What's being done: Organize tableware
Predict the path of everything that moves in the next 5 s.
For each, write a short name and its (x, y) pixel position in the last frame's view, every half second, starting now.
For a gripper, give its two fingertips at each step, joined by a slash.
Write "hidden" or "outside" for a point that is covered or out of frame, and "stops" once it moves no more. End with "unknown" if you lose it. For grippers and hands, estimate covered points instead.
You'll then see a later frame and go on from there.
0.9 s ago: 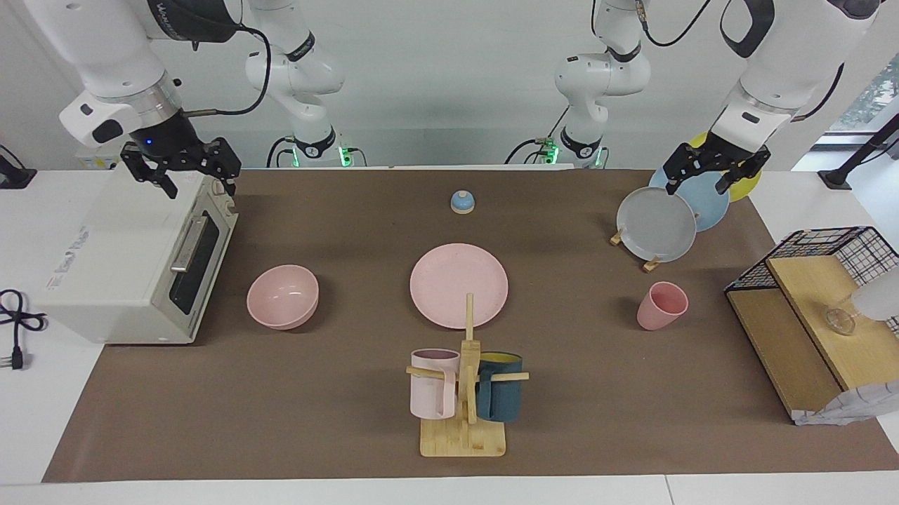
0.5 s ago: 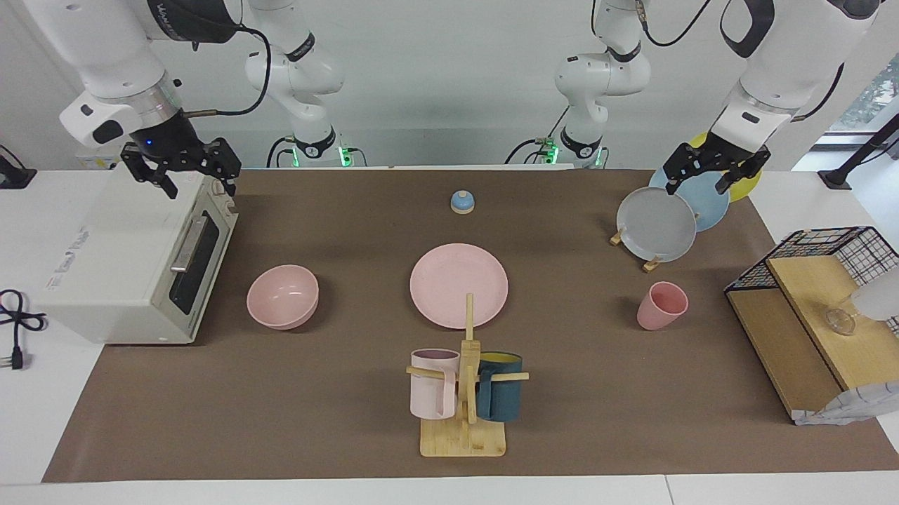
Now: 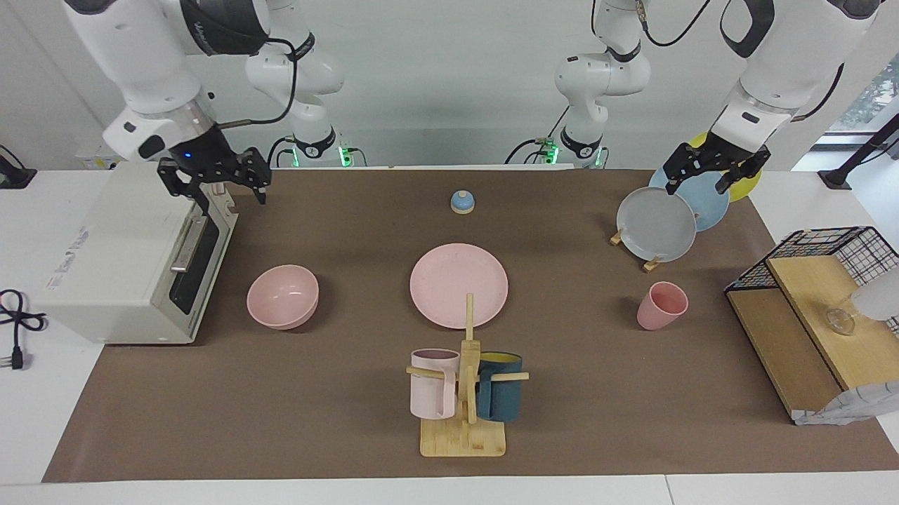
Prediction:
pink bowl: (282, 297) (282, 297) (282, 297) (281, 298) (346, 272) (433, 255) (457, 266) (458, 272) stops
pink cup: (662, 306) (662, 306) (662, 306) (662, 306) (662, 306) (662, 306) (662, 306) (662, 306) (662, 306) (668, 305) (620, 256)
robot's left gripper: (673, 190)/(719, 189) (673, 190)/(719, 189) (670, 190)/(716, 189) (669, 190)/(715, 189) (671, 193)/(717, 192) (648, 284)/(689, 281) (643, 297)/(683, 294) (636, 305)/(674, 300) (637, 309)/(657, 307) (651, 308)/(653, 308) (614, 252)/(616, 252)
robot's right gripper: (209, 208)/(261, 202) (293, 286)/(335, 278) (303, 294)/(337, 288) (315, 293)/(318, 293) (371, 270)/(373, 269) (482, 254)/(484, 254) (486, 273)/(488, 273) (486, 274)/(488, 274) (482, 274)/(495, 274) (438, 263)/(481, 265) (279, 232)/(330, 232)

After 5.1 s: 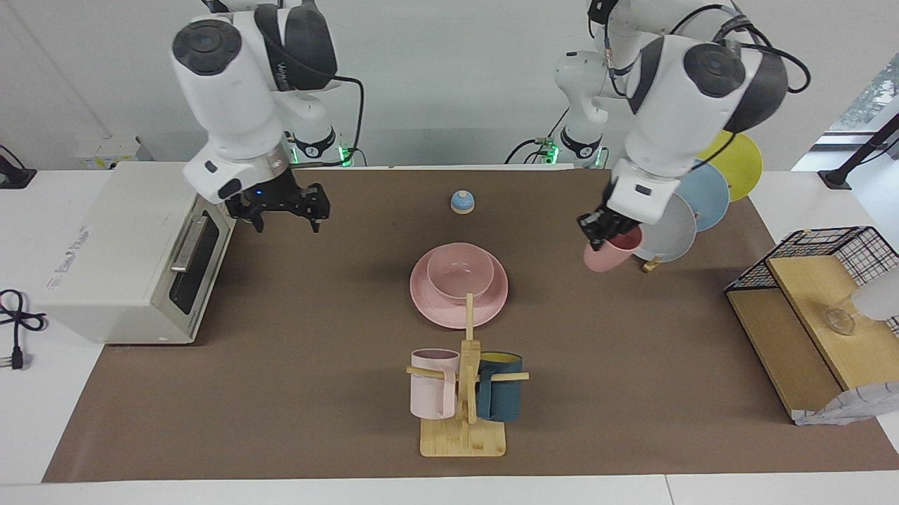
pink cup: (612, 248) (469, 241) (464, 256) (465, 262) (462, 266) stops
robot's left gripper: (595, 247)/(597, 246) (447, 243)/(449, 243) (448, 261)/(450, 260) (445, 265)/(447, 264) (442, 269)/(444, 268) (441, 270)/(443, 270) (431, 267)/(461, 258) (524, 219)/(565, 206) (666, 181)/(711, 174) (657, 175)/(701, 170) (662, 179)/(708, 174)
robot's right gripper: (264, 228)/(315, 228) (223, 208)/(272, 206) (200, 214)/(249, 214) (177, 203)/(226, 203) (174, 200)/(224, 200) stops

